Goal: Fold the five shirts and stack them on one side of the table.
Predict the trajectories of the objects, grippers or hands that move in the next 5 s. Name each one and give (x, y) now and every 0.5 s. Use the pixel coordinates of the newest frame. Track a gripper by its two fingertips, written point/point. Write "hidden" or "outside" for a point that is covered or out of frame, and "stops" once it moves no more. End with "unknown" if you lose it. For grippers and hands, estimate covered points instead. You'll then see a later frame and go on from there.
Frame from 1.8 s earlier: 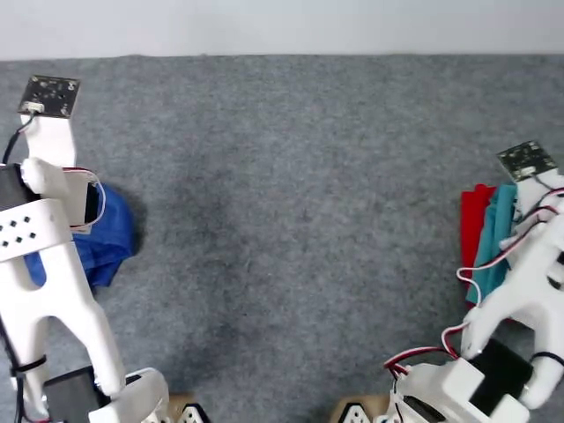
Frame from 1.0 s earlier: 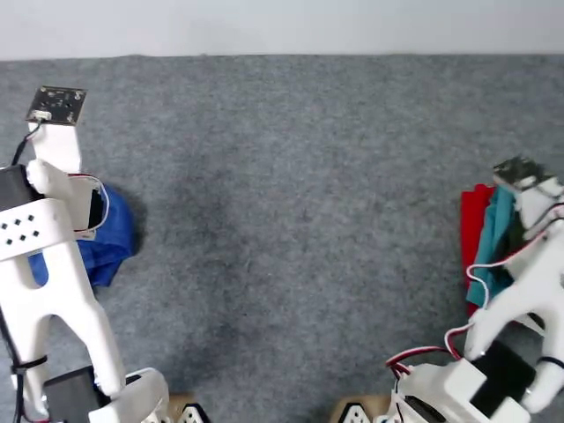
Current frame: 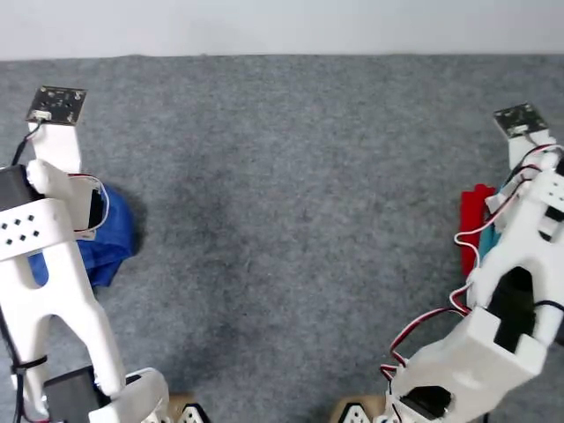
dark olive folded shirt: (541, 264) (541, 264) (542, 262) (544, 259) (544, 258) (545, 257) (545, 256) (546, 252) (550, 252) (550, 252) (545, 255)
right gripper: (508, 233)/(523, 226) (508, 234)/(522, 227) (527, 226)/(536, 222) (543, 218)/(551, 215) (557, 208)/(562, 205) (553, 200)/(559, 196) (545, 192)/(553, 189) outside outside outside outside

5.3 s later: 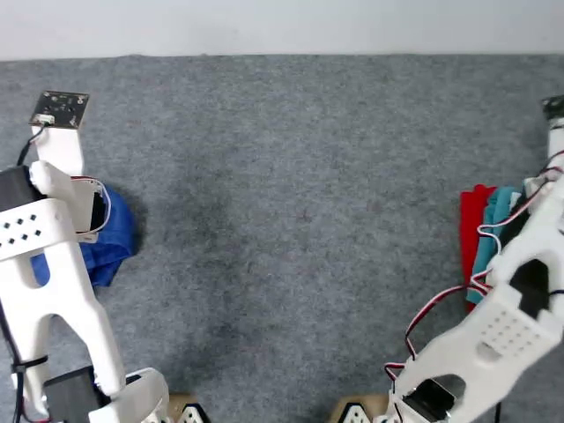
blue T-shirt with white print: (70, 240) (70, 240) (70, 240) (70, 240) (70, 240) (70, 241) (102, 230) (218, 232) (248, 234) (249, 232) (248, 228)
left gripper: (92, 219)/(99, 220) (92, 219)/(99, 220) (92, 219)/(99, 220) (70, 232)/(86, 234) (64, 250)/(90, 255) (94, 248)/(108, 252) (164, 190)/(171, 194) (262, 204)/(271, 210) (247, 250)/(268, 261) (216, 281)/(238, 292) (198, 273)/(205, 277)
right gripper: (540, 208)/(553, 204) (530, 230)/(544, 225) (519, 251)/(536, 246) (508, 261)/(525, 257) (500, 265)/(515, 261) (496, 271)/(511, 267) (491, 273)/(507, 270) (490, 274)/(506, 271) (490, 274)/(506, 271) (488, 277)/(503, 274) (483, 284)/(499, 280)

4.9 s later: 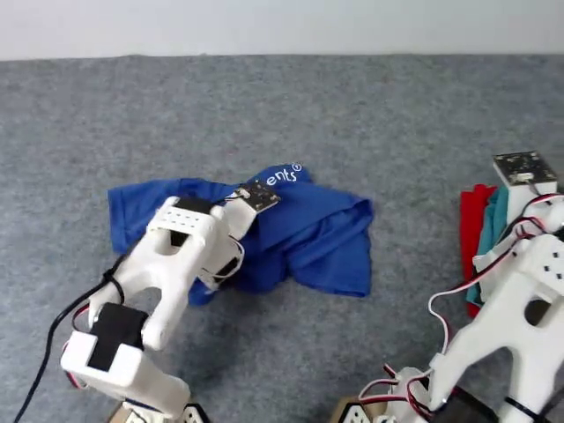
blue T-shirt with white print: (249, 229) (242, 224) (267, 225) (301, 231) (286, 242) (283, 240) (277, 226) (274, 216) stops
left gripper: (209, 284)/(216, 287) (153, 236)/(161, 241) (196, 218)/(203, 224) (274, 215)/(286, 225) (209, 206)/(243, 222) (79, 215)/(115, 213) (59, 222)/(93, 219) (42, 228)/(75, 223) (43, 230)/(76, 225) (46, 236)/(81, 232) (46, 236)/(81, 232)
right gripper: (483, 284)/(499, 280) (482, 284)/(498, 280) (478, 283)/(494, 279) (469, 280)/(486, 275) (431, 278)/(451, 269) (337, 280)/(359, 266) (315, 233)/(331, 222) (300, 199)/(312, 190) (309, 220)/(328, 209) (309, 252)/(329, 242) (297, 255)/(313, 249)

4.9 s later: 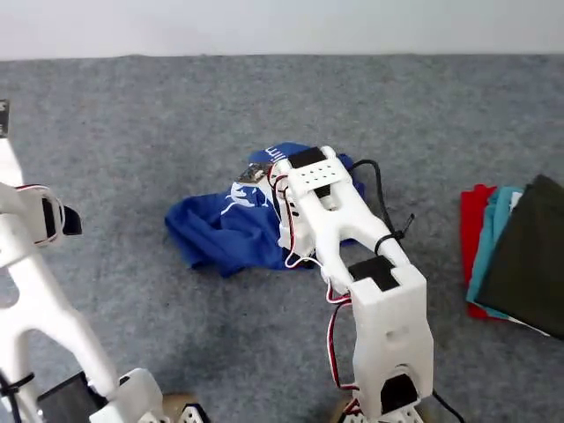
left gripper: (46, 236)/(81, 232) (46, 236)/(81, 232) (58, 231)/(93, 229) (64, 229)/(98, 226) (63, 232)/(97, 228) (67, 237)/(101, 234) (67, 237)/(101, 234) (67, 237)/(101, 234) (109, 236)/(143, 241) (186, 257)/(218, 273) (197, 267)/(225, 283)
right gripper: (293, 261)/(311, 255) (311, 231)/(319, 226) (323, 234)/(332, 228) (305, 265)/(317, 259) (303, 281)/(320, 272) (339, 289)/(357, 278) (344, 279)/(360, 269) (350, 266)/(358, 261) (371, 237)/(378, 232) (386, 222)/(393, 217) (394, 213)/(401, 208)

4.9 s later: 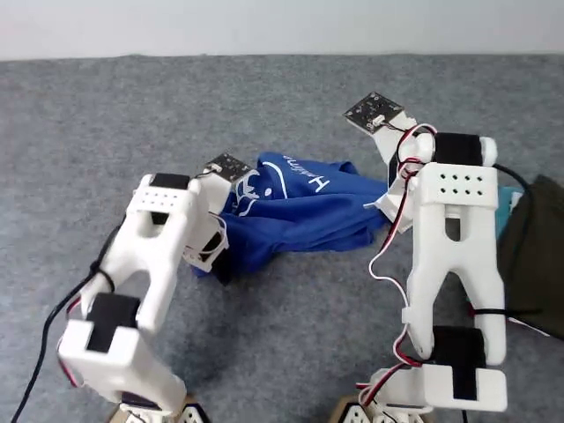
blue T-shirt with white print: (280, 214) (280, 214) (297, 202) (271, 179) (230, 163) (214, 165) (212, 200) (238, 242) (256, 224) (251, 226) (250, 233)
left gripper: (197, 267)/(226, 285) (197, 265)/(221, 278) (185, 206)/(197, 212) (122, 124)/(130, 126) (31, 42)/(42, 44) (9, 42)/(12, 45) (0, 90)/(0, 93) (0, 117)/(0, 121) (119, 92)/(124, 97) (154, 80)/(160, 85) (158, 92)/(164, 97)
right gripper: (394, 213)/(401, 208) (394, 213)/(401, 208) (417, 193)/(424, 187) (435, 170)/(443, 163) (453, 136)/(460, 129) (490, 99)/(498, 90) (543, 109)/(551, 98) (553, 136)/(562, 125) (467, 120)/(476, 107) (427, 106)/(439, 87) (394, 118)/(408, 99)

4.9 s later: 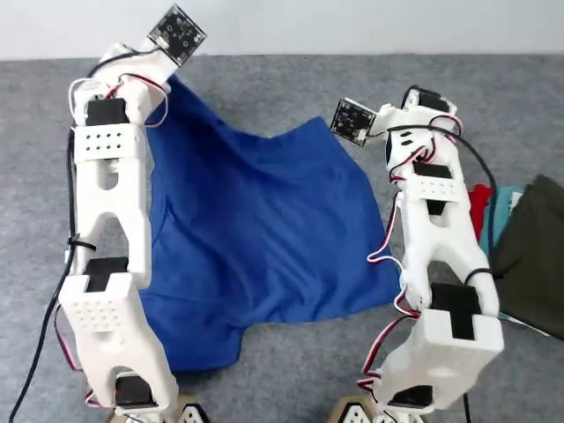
blue T-shirt with white print: (249, 232) (254, 240) (254, 246) (250, 251) (249, 252) (250, 252) (251, 252) (250, 252) (256, 235) (259, 235) (260, 238)
left gripper: (158, 83)/(164, 88) (160, 129)/(166, 134) (158, 163)/(164, 168) (157, 168)/(163, 173) (157, 168)/(163, 173) (157, 168)/(163, 173) (157, 168)/(163, 173) (158, 175)/(164, 180) (159, 149)/(165, 153) stops
right gripper: (403, 108)/(416, 88) (359, 156)/(375, 141) (342, 208)/(358, 197) (350, 246)/(366, 238) (346, 201)/(364, 189) (352, 185)/(367, 176) (361, 182)/(372, 177) (353, 182)/(360, 177) (370, 132)/(377, 126) (382, 130)/(389, 125) (387, 138)/(394, 133)

